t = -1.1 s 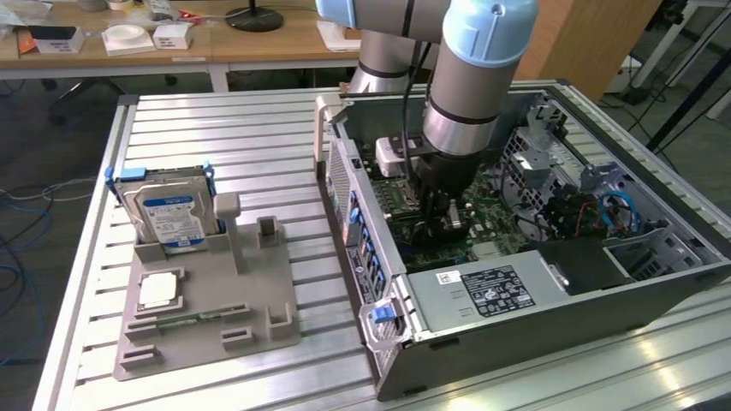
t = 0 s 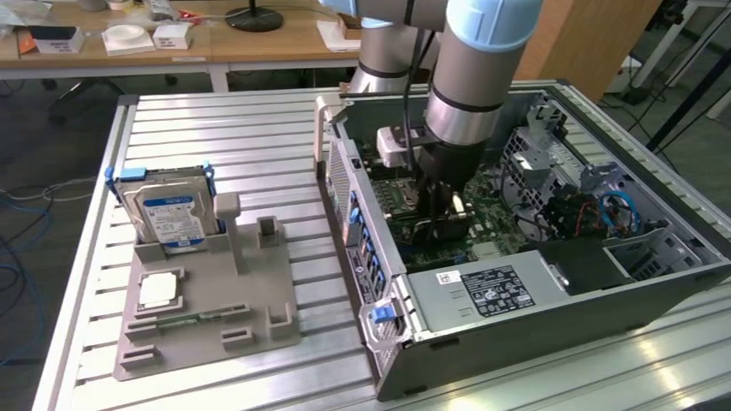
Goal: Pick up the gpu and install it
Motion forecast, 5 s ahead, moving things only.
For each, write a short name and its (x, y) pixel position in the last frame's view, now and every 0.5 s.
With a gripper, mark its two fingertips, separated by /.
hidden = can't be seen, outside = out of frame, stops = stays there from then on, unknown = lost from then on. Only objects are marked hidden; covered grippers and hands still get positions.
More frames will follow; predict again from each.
gripper: (421, 216)/(432, 241) (424, 205)/(435, 231) (426, 200)/(437, 226) (426, 200)/(437, 226) (426, 201)/(437, 225) (428, 208)/(433, 220) (430, 213)/(431, 215) stops

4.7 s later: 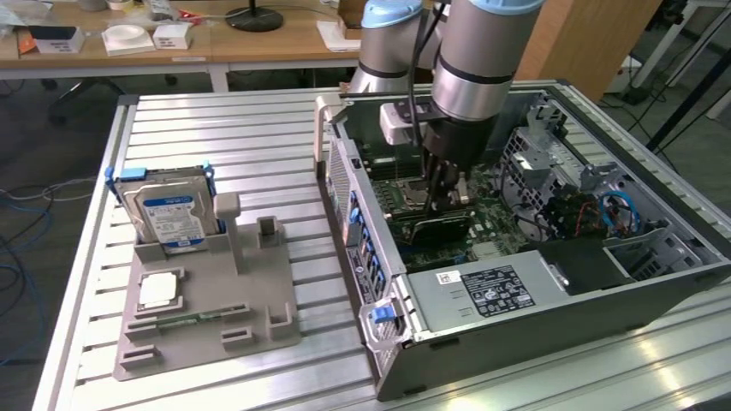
gripper: (430, 214)/(430, 214) (429, 217)/(429, 217) (428, 220)/(428, 220) (427, 220)/(427, 220) (416, 212)/(416, 212) (404, 208)/(404, 209) (395, 209)/(395, 209) (388, 210)/(388, 210) (382, 211)/(382, 211) stops

